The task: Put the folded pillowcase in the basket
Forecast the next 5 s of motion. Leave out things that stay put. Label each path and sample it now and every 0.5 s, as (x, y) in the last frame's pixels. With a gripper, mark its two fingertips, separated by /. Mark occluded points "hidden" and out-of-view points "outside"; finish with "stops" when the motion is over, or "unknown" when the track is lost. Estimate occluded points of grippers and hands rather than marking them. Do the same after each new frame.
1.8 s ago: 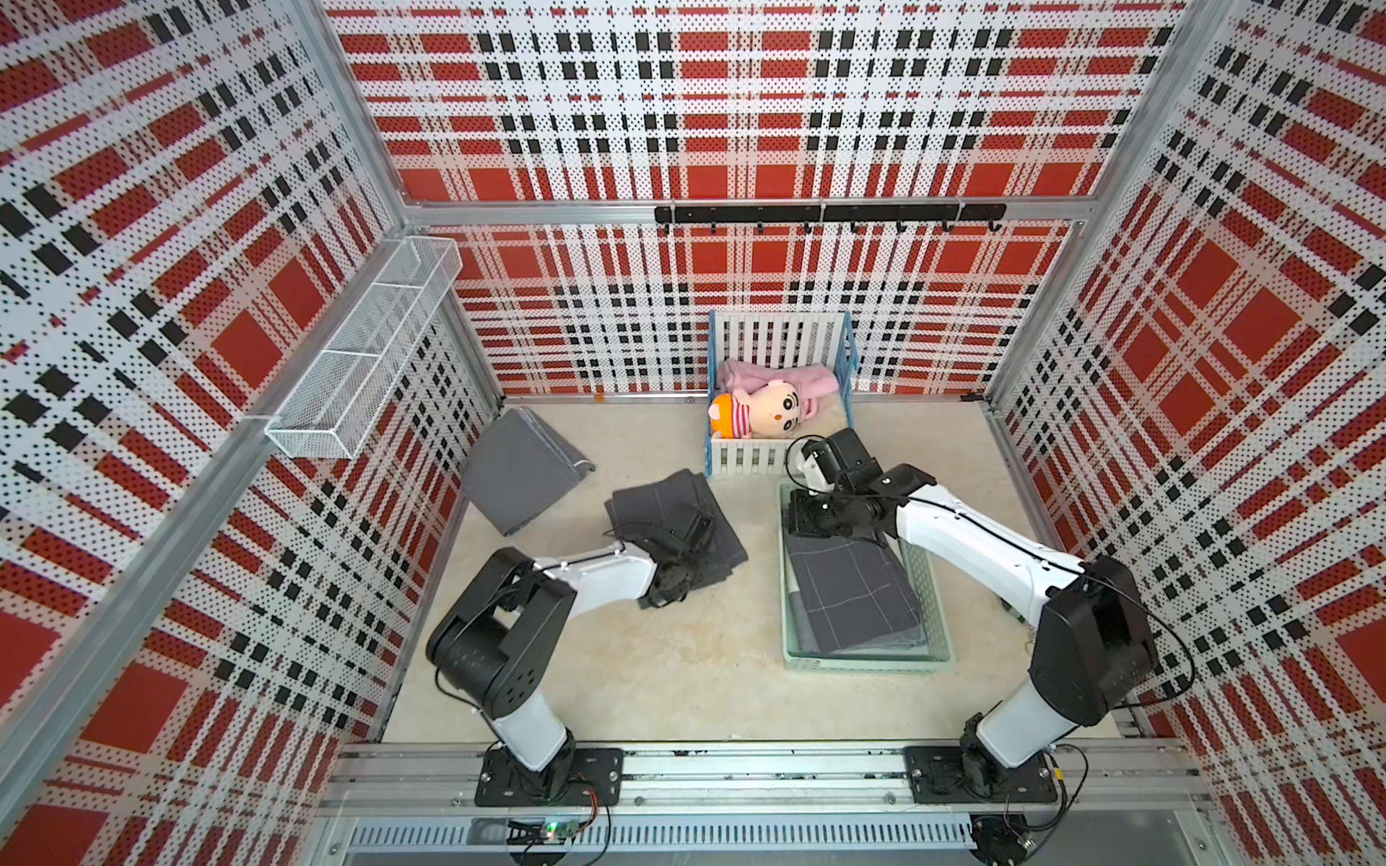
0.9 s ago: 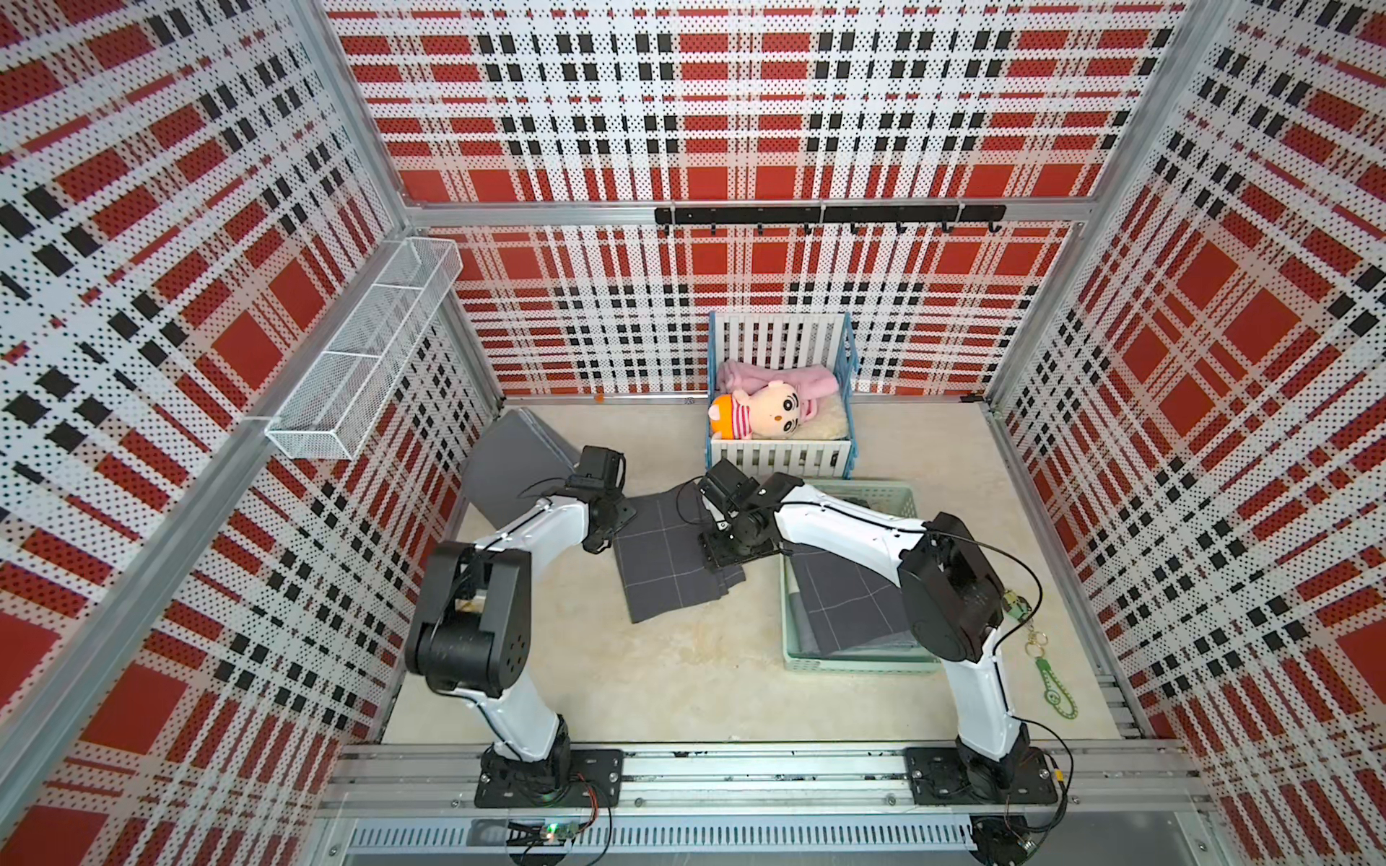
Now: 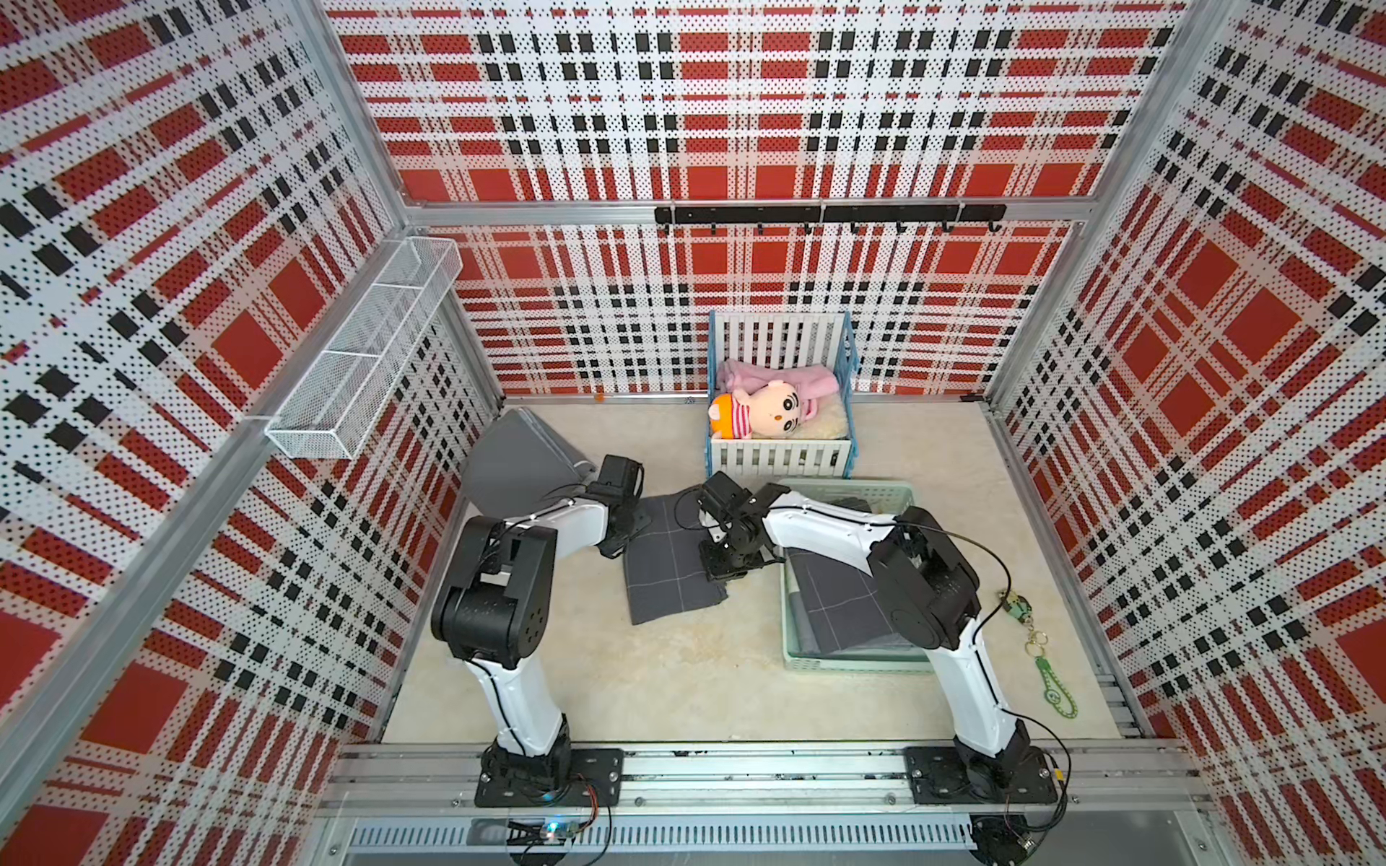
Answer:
dark checked pillowcase: (673, 554) (697, 556) (808, 541) (839, 564) stops
plain grey pillowcase: (522, 468) (522, 468) (522, 468) (522, 468) (522, 468) (522, 468) (522, 467) (522, 466) (581, 483) (656, 518) (666, 539)
robot's left gripper: (630, 530)/(630, 529) (675, 512)/(675, 511) (776, 488)/(777, 487) (809, 527)/(810, 526) (782, 526)/(815, 515) (721, 487)/(754, 471) (580, 471)/(580, 471) (569, 479)/(569, 479) (629, 491)/(629, 491) (697, 580)/(697, 580) (651, 499)/(661, 487)
robot's right gripper: (712, 579)/(712, 579) (720, 555)/(721, 555) (841, 560)/(843, 561) (896, 598)/(898, 599) (893, 593)/(911, 599) (900, 563)/(912, 567) (851, 548)/(852, 548) (841, 543)/(841, 543) (835, 528)/(835, 528) (830, 524)/(830, 524) (753, 526)/(779, 522)

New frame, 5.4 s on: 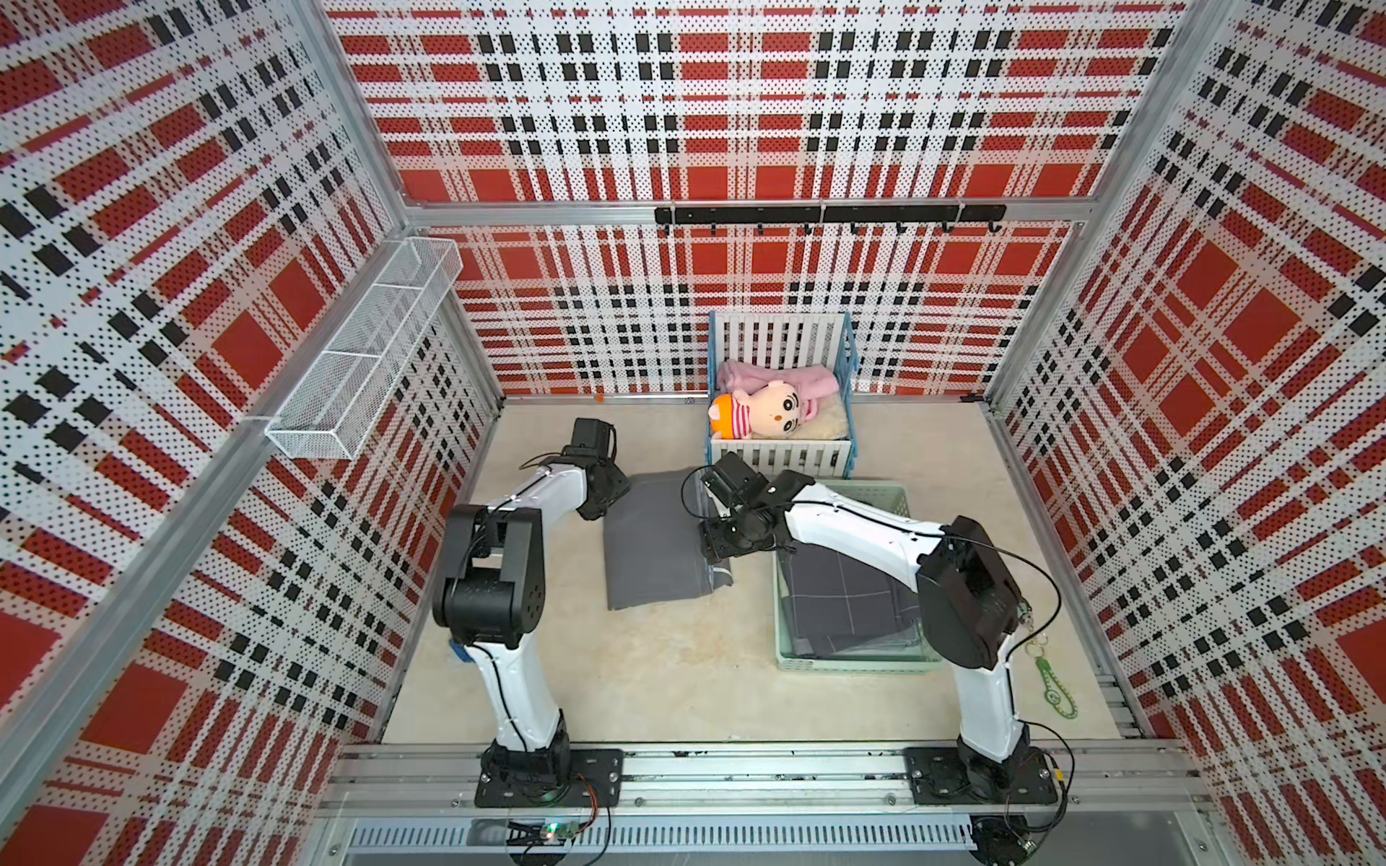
plain grey pillowcase: (661, 537) (661, 537) (658, 548) (696, 539) (777, 539) (835, 557) (841, 567) stops
robot's left gripper: (602, 501)/(618, 488) (598, 507)/(612, 497) (606, 520)/(607, 520) (636, 487)/(636, 487) (746, 457)/(747, 457) (805, 498)/(806, 498) (772, 511)/(789, 504) (761, 496)/(790, 487) (786, 553)/(804, 550) (781, 561)/(805, 556) (771, 586)/(783, 584)
robot's right gripper: (703, 552)/(736, 543) (702, 578)/(736, 570) (717, 584)/(718, 584) (729, 546)/(730, 545) (834, 552)/(836, 553) (908, 584)/(909, 585) (903, 603)/(916, 607) (904, 591)/(931, 600) (885, 562)/(886, 562) (875, 583)/(875, 583) (859, 556)/(883, 562)

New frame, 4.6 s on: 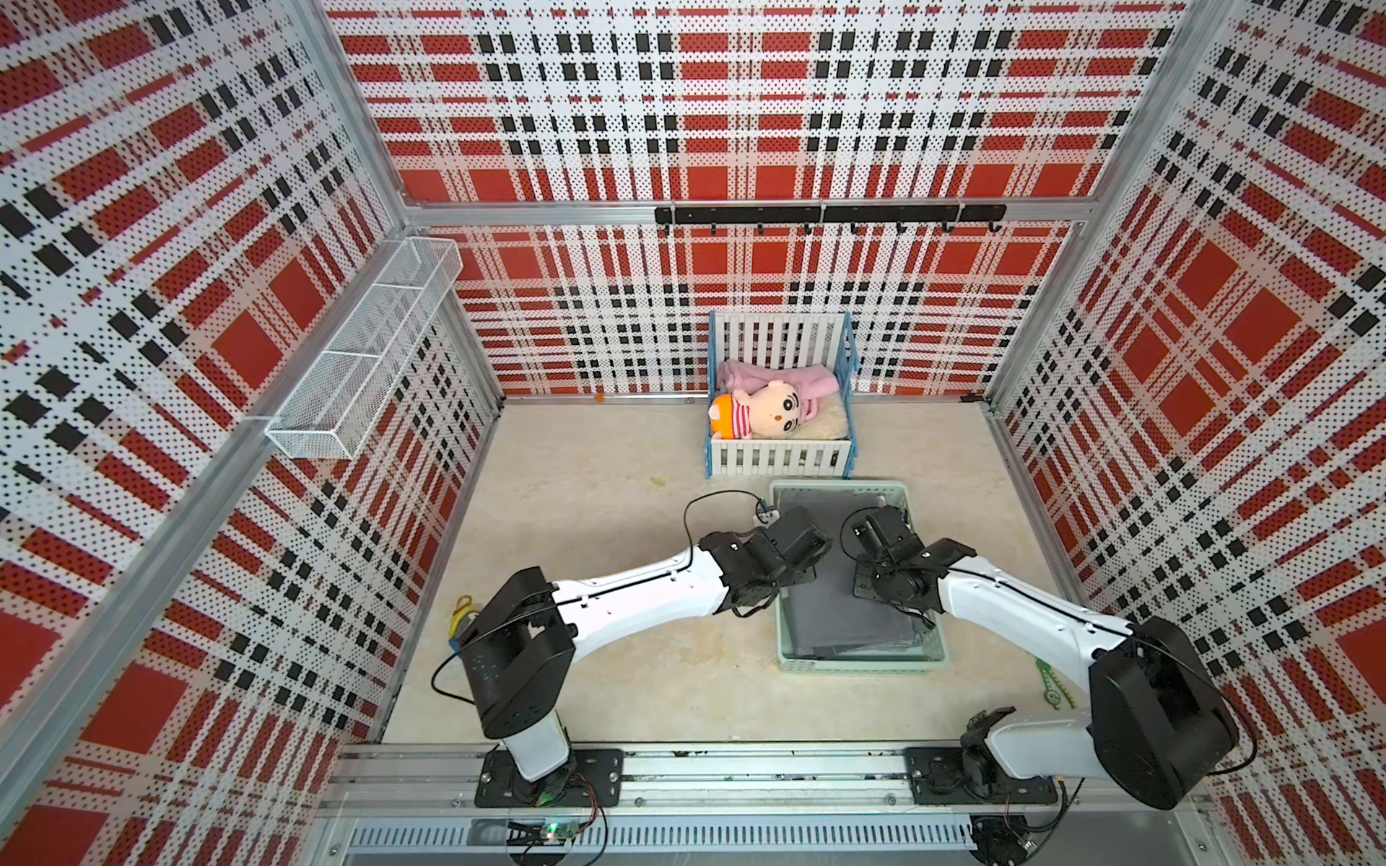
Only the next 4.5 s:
dark checked pillowcase: (840, 574) (840, 574) (801, 581) (758, 576) stops
plain grey pillowcase: (847, 569) (847, 569) (808, 576) (765, 569) stops
light green basket: (853, 576) (853, 576) (812, 583) (767, 576) stops
robot's left gripper: (779, 559)/(804, 554) (774, 588)/(776, 588) (721, 597)/(723, 597) (660, 588)/(706, 588) (598, 497)/(658, 483) (495, 520)/(550, 493) (516, 540)/(568, 521) (520, 520)/(573, 502) stops
robot's right gripper: (874, 583)/(875, 583) (859, 555)/(884, 560) (859, 549)/(885, 555) (848, 536)/(904, 545) (885, 474)/(948, 482) (924, 469)/(984, 480) (921, 473)/(978, 485) (917, 489)/(973, 492) (901, 511)/(953, 511) (902, 506)/(954, 506)

